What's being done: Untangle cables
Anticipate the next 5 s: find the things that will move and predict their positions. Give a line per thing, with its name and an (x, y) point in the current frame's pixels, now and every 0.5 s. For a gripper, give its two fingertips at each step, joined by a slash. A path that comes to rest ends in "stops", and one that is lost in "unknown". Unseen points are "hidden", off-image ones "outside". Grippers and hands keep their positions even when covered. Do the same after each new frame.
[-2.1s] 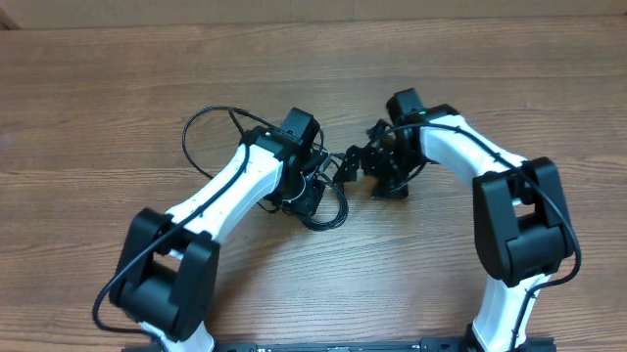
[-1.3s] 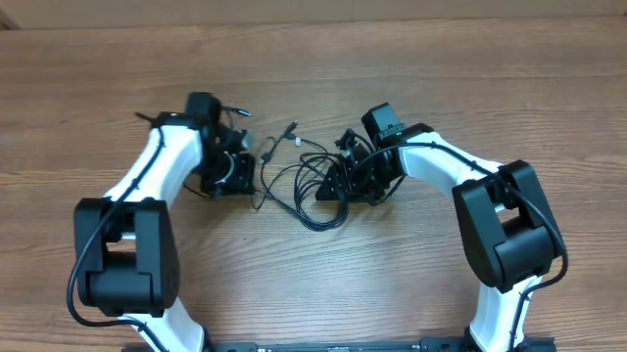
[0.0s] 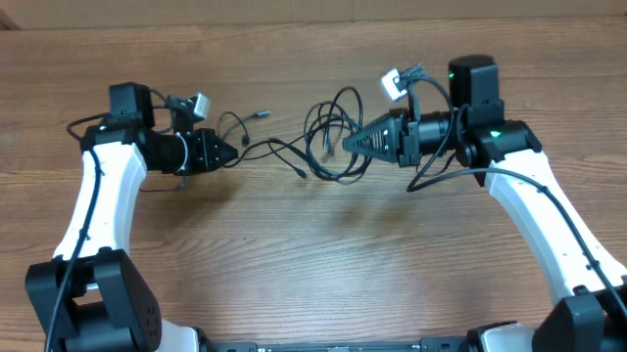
tangled black cables: (316, 143) (331, 106) (381, 119) (372, 176) (345, 196) (338, 206) stops
robot's left gripper: (236, 153)/(236, 153) (249, 178)/(268, 175) (227, 184)/(266, 177) (225, 186)/(265, 178) (225, 187)/(265, 177) (226, 192)/(266, 182) (272, 196)/(309, 198) (342, 206)/(364, 212) (352, 207)/(369, 209) (332, 203)/(338, 203) (304, 203)/(315, 203)
robot's right gripper: (347, 144)/(347, 144) (364, 92)/(364, 92) (421, 81)/(421, 81) (409, 153)/(409, 153) (369, 201)/(370, 201) (335, 215)/(367, 225) (402, 199)/(440, 217) (418, 203)/(436, 211) (414, 203)/(431, 212) (401, 208)/(416, 215) (382, 223)/(391, 226)

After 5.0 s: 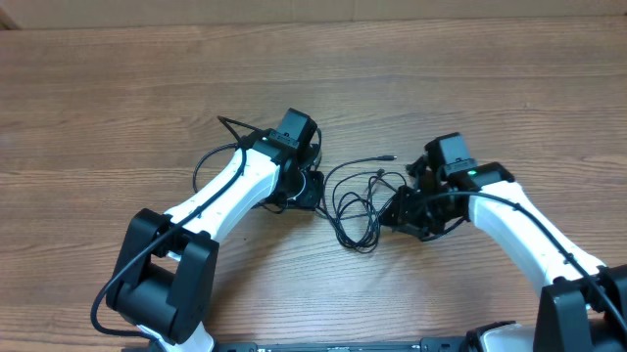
tangled black cables: (339, 203) (312, 197) (310, 199) (313, 198) (316, 196) (321, 196) (319, 196) (308, 192) stops
robot's left gripper: (304, 203)/(315, 203) (276, 209)/(288, 209) (277, 215)/(287, 215) (296, 216)/(306, 217) (299, 215)/(309, 217) (308, 209)/(320, 212) (303, 207)/(314, 209) (268, 203)/(287, 202) (291, 203)/(300, 203) (324, 206)/(329, 208) (303, 190)/(303, 190)
robot's right gripper: (382, 223)/(391, 226) (324, 220)/(324, 220) (321, 217)/(324, 217) (325, 217)/(328, 217) (331, 201)/(331, 201) (329, 203)/(329, 203) (326, 206)/(326, 206) (344, 190)/(344, 190) (346, 190)/(346, 190) (346, 190)/(346, 190) (357, 194)/(357, 194)

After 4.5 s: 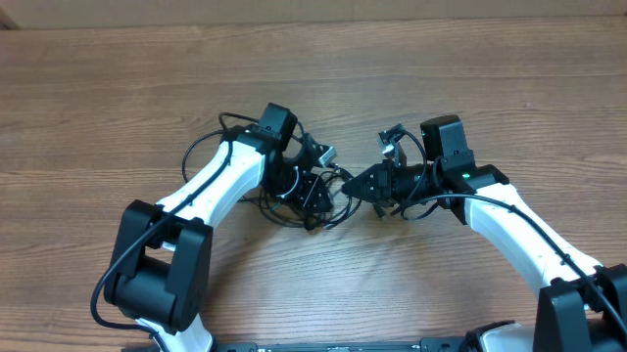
tangled black cables: (310, 198) (307, 195) (304, 193) (301, 191) (299, 198) (306, 198) (308, 198) (308, 198) (308, 198) (307, 198) (311, 182)
robot's left gripper: (324, 206)/(329, 208) (303, 190)/(303, 190) (275, 175)/(275, 176) (248, 182)/(248, 182) (220, 197)/(224, 197) (218, 195)/(234, 191) (244, 204)/(263, 199) (251, 203)/(273, 199) (292, 193)/(313, 196) (313, 201)/(314, 201) (326, 132)/(326, 132)
robot's right gripper: (346, 190)/(346, 190) (357, 194)/(357, 194) (379, 197)/(379, 197) (405, 191)/(405, 191) (422, 195)/(422, 195) (414, 194)/(424, 199) (377, 187)/(416, 201) (371, 194)/(409, 207) (372, 193)/(411, 206) (369, 194)/(406, 207) (351, 180)/(383, 192)

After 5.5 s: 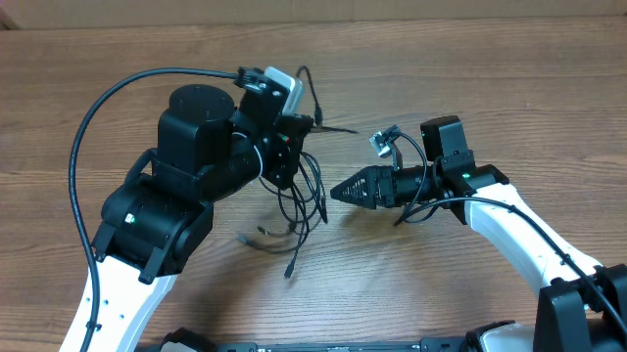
tangled black cables: (299, 188) (305, 184) (272, 203) (296, 198) (310, 188) stops
robot's left gripper: (308, 120)/(308, 120) (307, 118)/(307, 118) (282, 128)/(282, 128) (316, 157)/(327, 158) (292, 157)/(327, 159) (295, 181)/(302, 181) (293, 192)/(293, 192) stops
robot's right gripper: (335, 196)/(350, 194) (335, 192)/(340, 185) (335, 190)/(339, 183) (339, 192)/(349, 189) (347, 191)/(361, 192) (331, 175)/(344, 179) (313, 167)/(325, 174) (307, 167)/(315, 174) (309, 164)/(318, 172) (309, 173)/(316, 179) (311, 173)/(317, 178)

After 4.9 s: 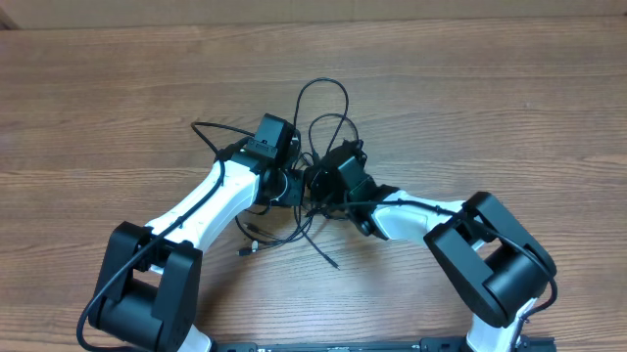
tangled black cables: (310, 186) (310, 183) (316, 175) (319, 174) (319, 174) (319, 174) (319, 173) (318, 171) (317, 159) (321, 159) (325, 177)
robot's left gripper: (292, 195)/(292, 195) (291, 196)/(291, 196) (284, 196)/(284, 196) (284, 197)/(284, 197) (284, 197)/(284, 197) (284, 197)/(284, 197) (284, 197)/(284, 197) (284, 197)/(284, 197) (285, 196)/(285, 196) (285, 197)/(285, 197) (308, 183)/(308, 183)
robot's right gripper: (311, 173)/(317, 178) (314, 175)/(314, 175) (341, 155)/(341, 155) (411, 174)/(418, 181) (326, 166)/(339, 170) (324, 151)/(339, 164) (322, 145)/(333, 161) (325, 150)/(326, 152) (340, 126)/(340, 126) (354, 150)/(354, 150) (396, 120)/(396, 120)

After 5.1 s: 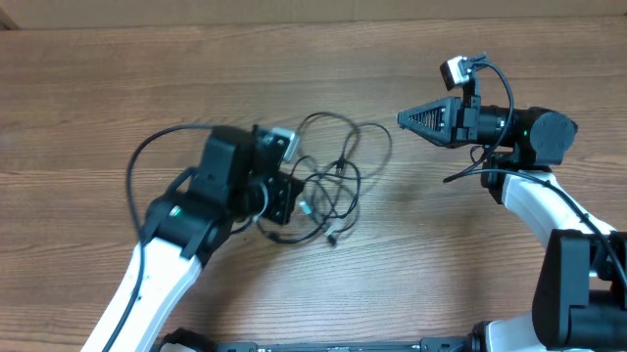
tangled black cables: (326, 181) (311, 190) (313, 188) (315, 187) (316, 186) (317, 186) (317, 186) (316, 184) (326, 182) stops
robot's left gripper: (300, 185)/(301, 185) (288, 212)/(288, 212) (270, 215)/(270, 215) (272, 222)/(272, 222) (282, 218)/(282, 218) (283, 218)/(283, 218) (284, 218)/(284, 218) (284, 218)/(284, 218) (298, 239)/(301, 240) (303, 202)/(310, 201) (311, 216)/(322, 214)
robot's right gripper: (400, 117)/(400, 117) (358, 169)/(361, 173) (315, 199)/(326, 203) (292, 194)/(307, 200) (292, 187)/(305, 192) (297, 187)/(304, 191) (297, 186)/(300, 188) (301, 184)/(301, 184) (325, 177)/(325, 177) (324, 181)/(324, 181) (323, 175)/(323, 175)

